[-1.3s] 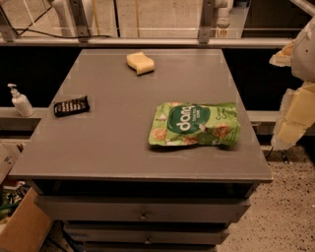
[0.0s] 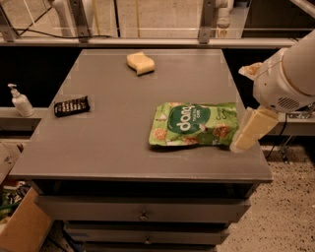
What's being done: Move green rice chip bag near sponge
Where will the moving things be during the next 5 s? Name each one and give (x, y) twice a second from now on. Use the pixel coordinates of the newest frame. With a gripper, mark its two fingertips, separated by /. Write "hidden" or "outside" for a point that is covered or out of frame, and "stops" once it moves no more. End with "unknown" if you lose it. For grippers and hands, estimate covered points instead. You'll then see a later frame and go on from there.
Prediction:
green rice chip bag: (195, 125) (195, 125) (195, 125) (196, 120) (201, 109) (207, 89) (208, 87) (201, 74) (194, 65) (187, 61) (179, 59)
robot gripper: (234, 149)/(240, 71) (217, 149)/(223, 82) (206, 150)/(211, 97) (207, 136)/(211, 104) (210, 116)/(215, 94) (215, 98)/(219, 76) (216, 95)/(220, 75) (211, 83)/(215, 64) (203, 74)/(207, 57) (194, 69)/(198, 53) (185, 67)/(190, 52)

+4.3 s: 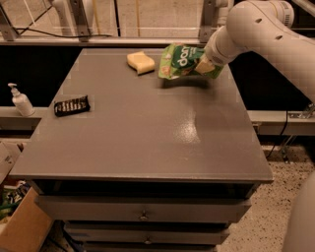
green rice chip bag: (190, 62) (181, 60) (175, 58) (174, 57) (174, 57) (174, 58) (175, 58) stops
robot gripper: (197, 70)/(201, 53) (188, 68)/(193, 52) (181, 67)/(186, 52) (180, 67)/(185, 51) (179, 71)/(187, 48) (179, 77)/(191, 42) (181, 81)/(196, 36) (191, 78)/(206, 34) (202, 74)/(217, 31) (204, 73)/(222, 31) (209, 70)/(233, 31)

